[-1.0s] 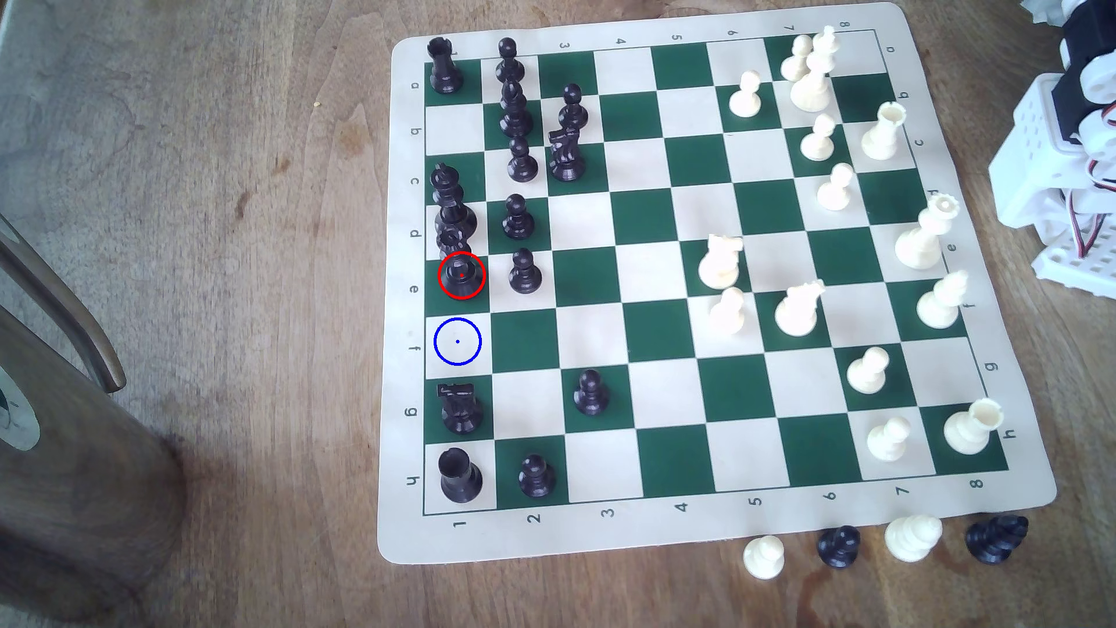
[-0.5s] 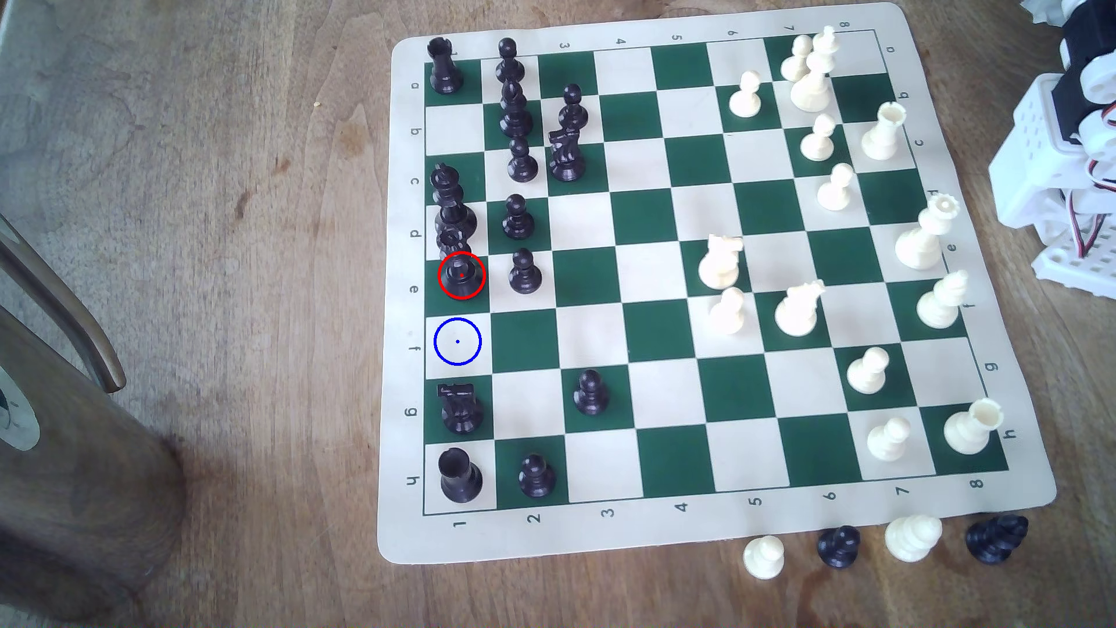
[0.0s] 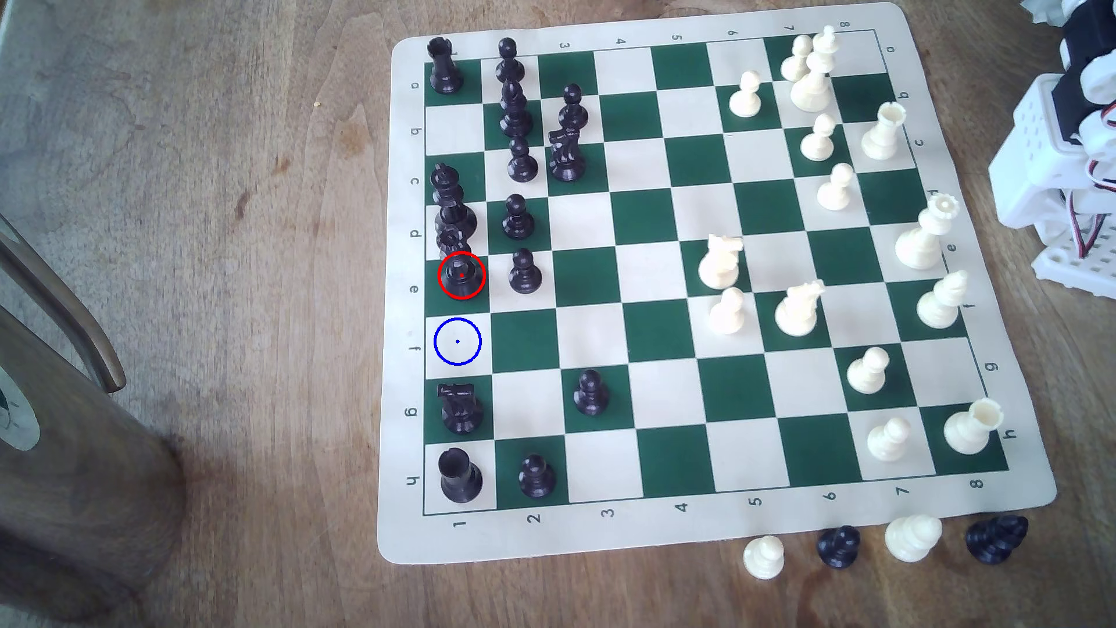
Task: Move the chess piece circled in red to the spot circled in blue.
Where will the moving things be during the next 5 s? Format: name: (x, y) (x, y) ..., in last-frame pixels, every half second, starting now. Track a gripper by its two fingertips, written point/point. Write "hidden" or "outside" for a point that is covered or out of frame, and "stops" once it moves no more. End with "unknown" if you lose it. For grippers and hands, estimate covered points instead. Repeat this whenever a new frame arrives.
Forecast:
black chess king: (459, 265) (459, 265) (459, 265) (459, 265) (459, 265) (459, 265) (459, 265) (458, 264) (457, 262) (442, 267) (441, 287)
gripper: outside outside (606, 123)/(602, 103) (468, 236)/(467, 216) (451, 232)/(451, 204) (450, 236)/(450, 207) (436, 240)/(437, 211) (438, 249)/(439, 226) (443, 263)/(443, 252) (423, 230)/(423, 219) (430, 286)/(429, 275)

